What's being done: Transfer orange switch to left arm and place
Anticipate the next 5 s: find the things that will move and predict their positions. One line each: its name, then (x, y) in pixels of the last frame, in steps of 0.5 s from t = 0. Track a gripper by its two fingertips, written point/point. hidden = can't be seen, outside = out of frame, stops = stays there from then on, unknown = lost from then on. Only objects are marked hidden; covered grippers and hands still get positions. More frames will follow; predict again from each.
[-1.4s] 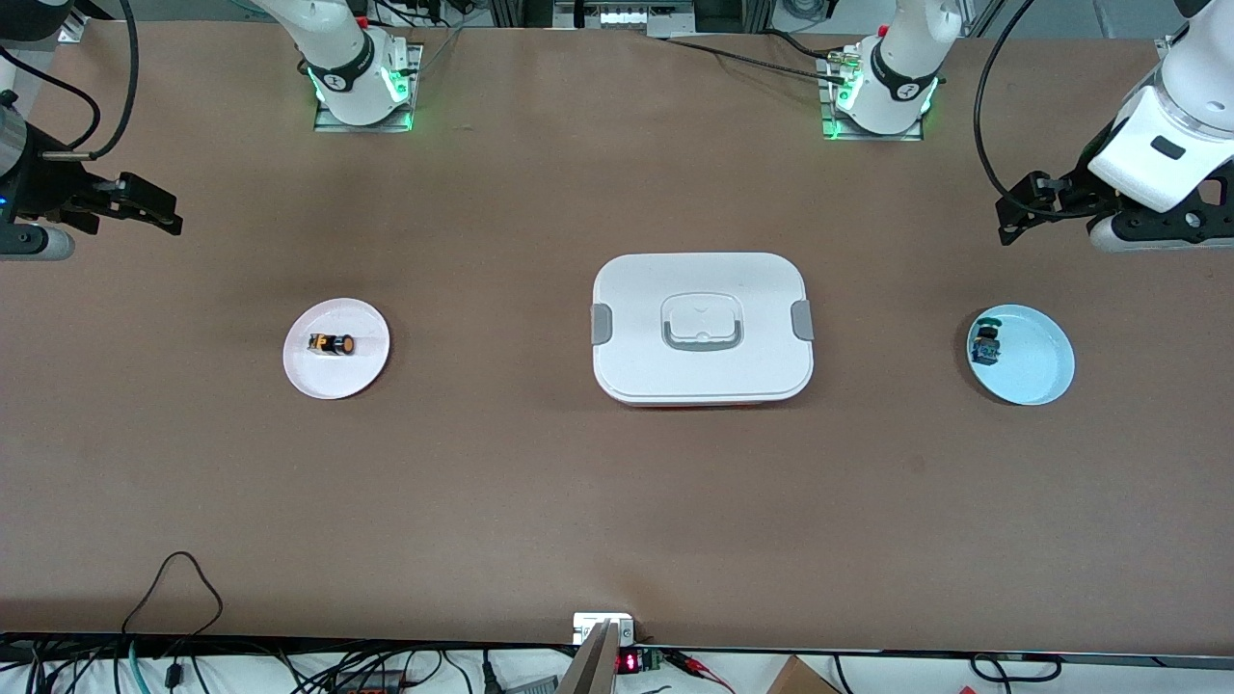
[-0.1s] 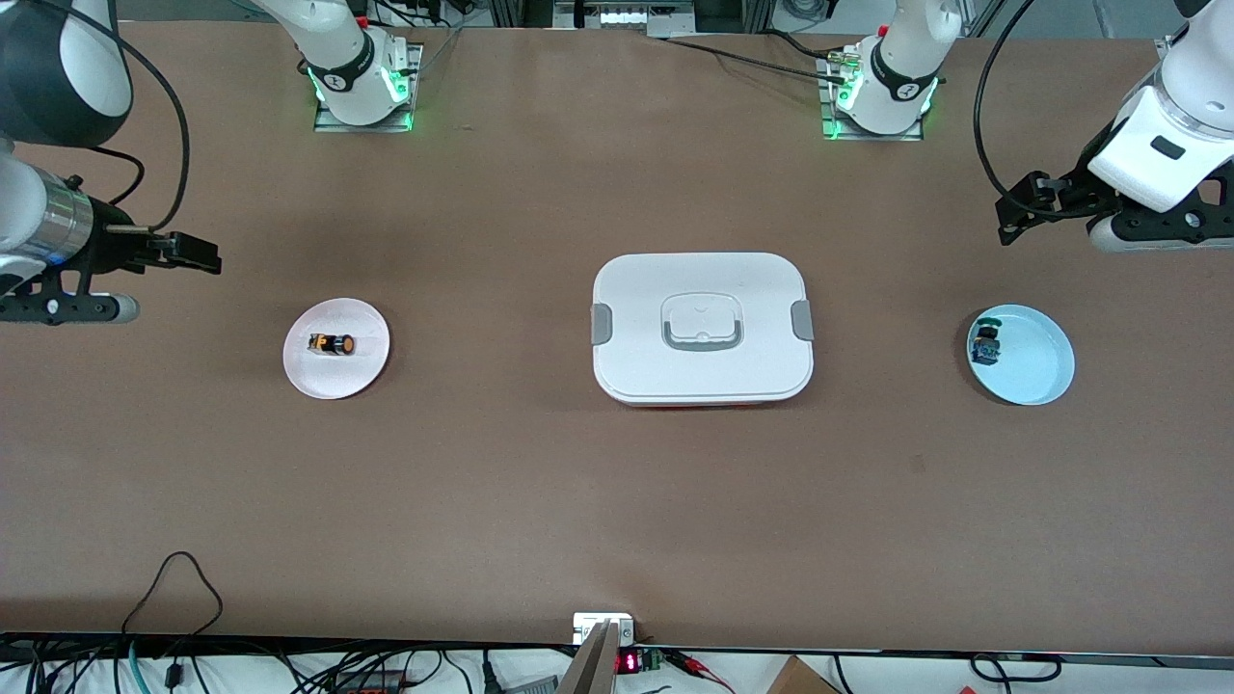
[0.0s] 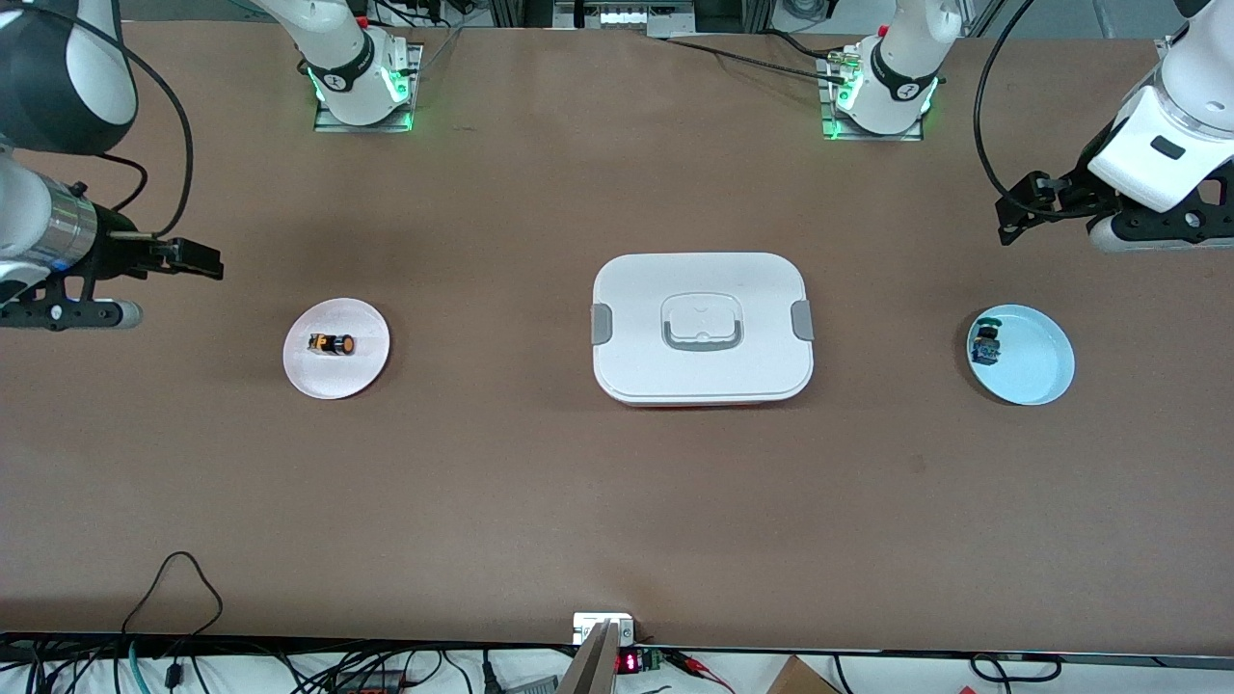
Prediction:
robot's right gripper: (149, 273)/(218, 274) (173, 308)/(239, 308) (223, 330)/(282, 330) (261, 336)/(314, 337) (283, 335)/(334, 335) (294, 335)/(342, 336) (304, 340)/(352, 341) (305, 343)/(352, 344) (306, 346)/(353, 348) stops

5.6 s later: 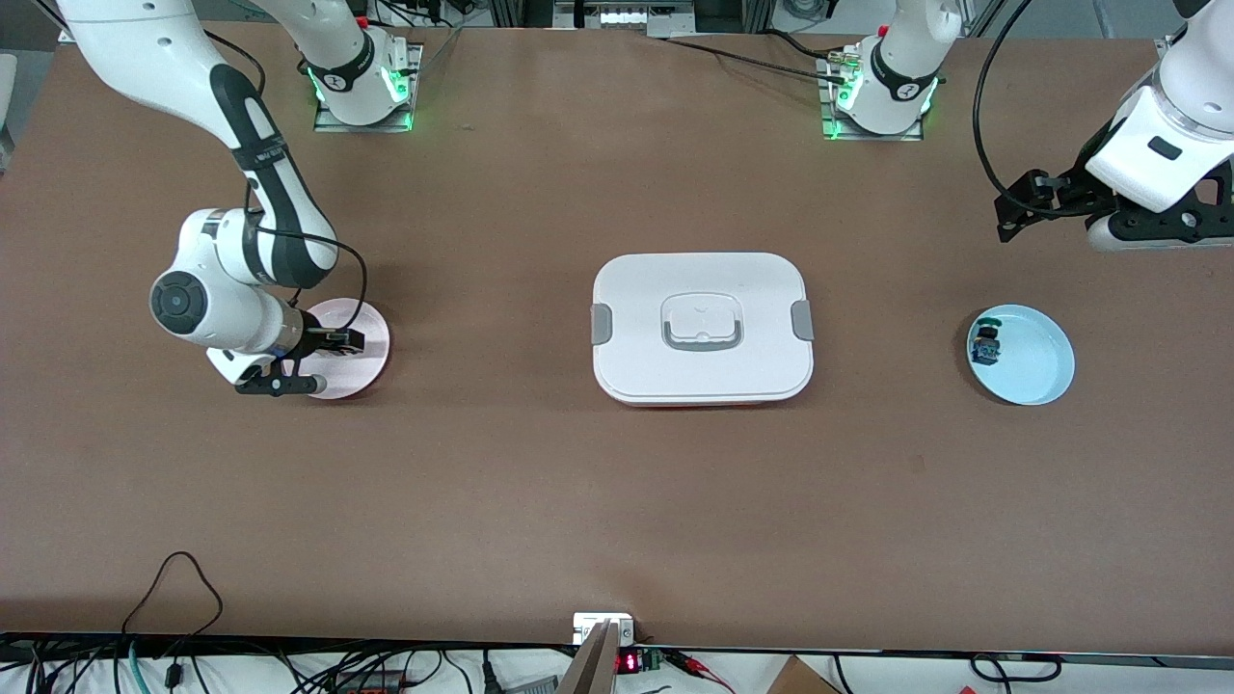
orange and black switch: (337, 343) (330, 342) (358, 321) (404, 290) (451, 259) (513, 253) (580, 251) (643, 240) (666, 226) stops
robot's left gripper: (1004, 235)/(1085, 231) (1004, 235)/(1085, 231) (1004, 235)/(1085, 231) (1004, 235)/(1085, 231) (1004, 235)/(1085, 231) (1001, 232)/(1081, 228) (949, 203)/(1016, 205) (877, 179)/(912, 192) (797, 227)/(802, 246) (709, 236)/(712, 252) (688, 225)/(694, 240)
robot's right gripper: (320, 347)/(356, 347) (302, 352)/(342, 348) (316, 355)/(360, 338) (385, 320)/(425, 290) (444, 289)/(465, 241) (522, 277)/(529, 221) (591, 280)/(592, 222) (652, 273)/(652, 216) (679, 255)/(678, 195) stops

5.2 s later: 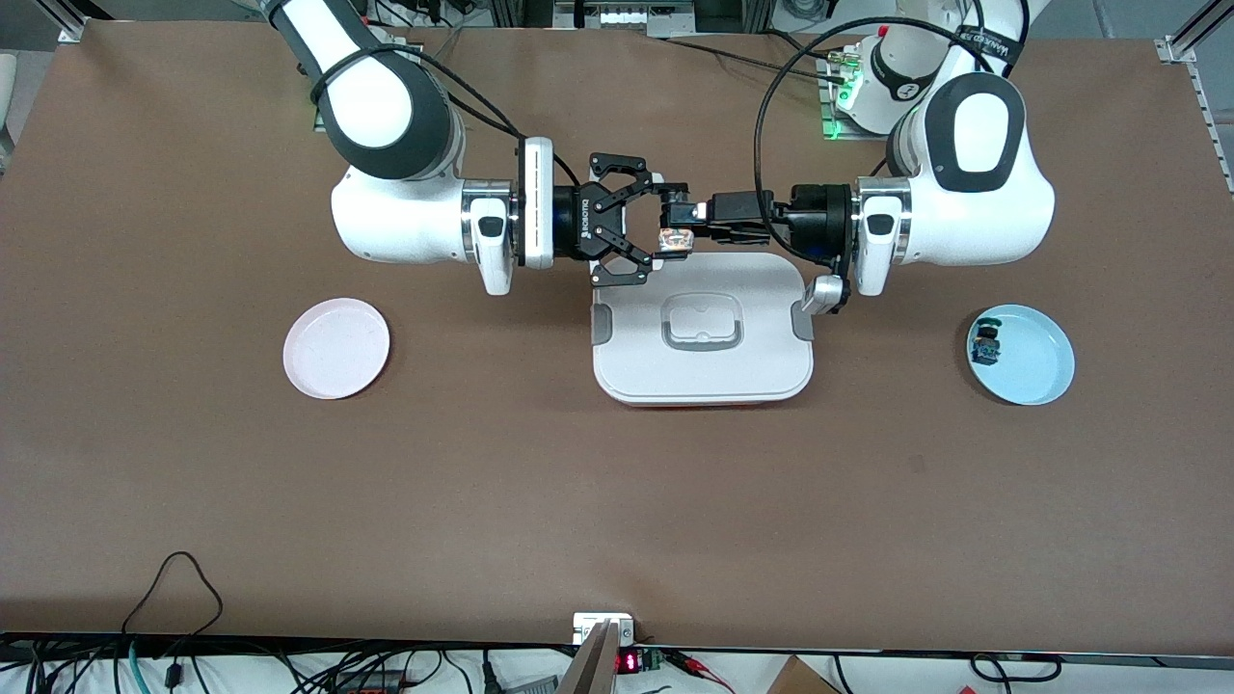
orange and black switch: (675, 222) (677, 223) (690, 231) (733, 241) (788, 253) (883, 275) (968, 319) (1017, 359) (1029, 373) stops
robot's left gripper: (673, 216)/(679, 229) (674, 221)/(677, 227) (687, 231)/(689, 237) (718, 242)/(725, 251) (780, 244)/(791, 258) (872, 262)/(887, 278) (985, 306)/(997, 324) (1023, 349)/(1031, 368) (1047, 362)/(1051, 381) (1034, 367)/(1038, 385) (1035, 356)/(1043, 397)
robot's right gripper: (687, 252)/(686, 192) (688, 253)/(688, 194) (677, 267)/(677, 189) (638, 288)/(640, 209) (557, 299)/(552, 221) (491, 287)/(491, 218) (408, 300)/(440, 262) (289, 305)/(347, 286) (195, 284)/(268, 278) (128, 289)/(201, 292) (130, 291)/(202, 292)

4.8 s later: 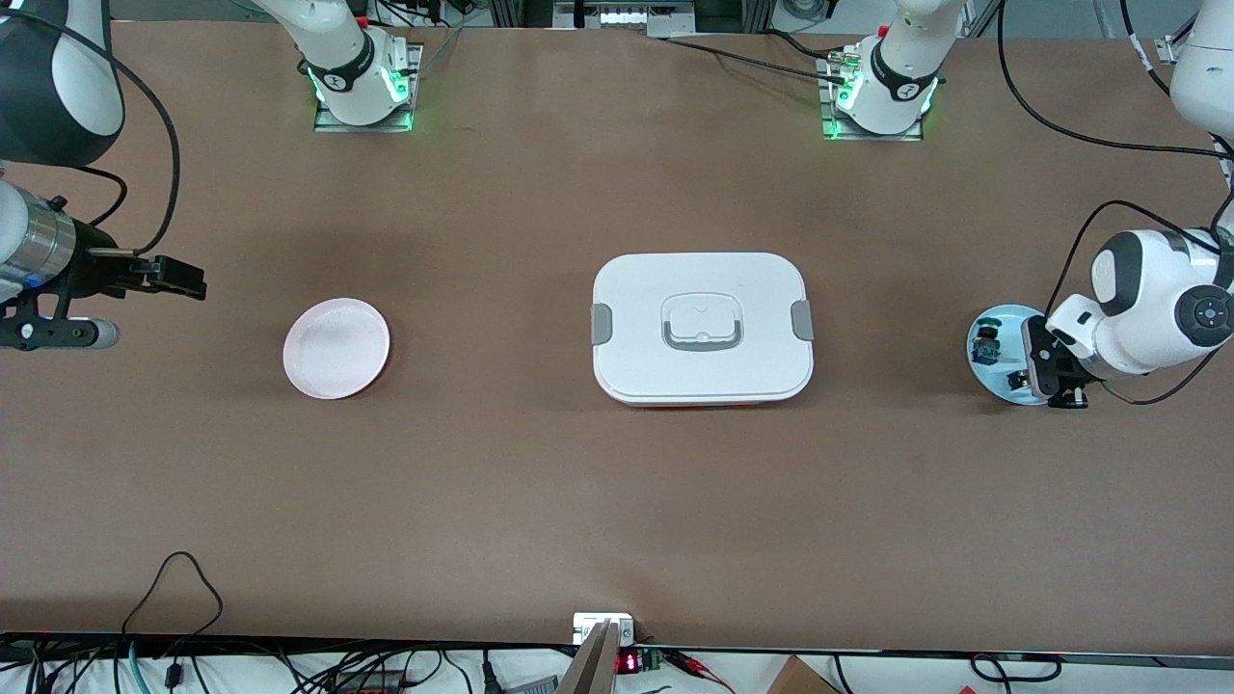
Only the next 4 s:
robot's left gripper: (1034, 360)/(1040, 391) (1045, 348)/(1054, 398) (1046, 322)/(1068, 377) (993, 315)/(1038, 355) (948, 316)/(1011, 343) (958, 321)/(1028, 331) (1004, 284)/(1080, 287) (1006, 254)/(1081, 251) (1010, 253)/(1086, 249)

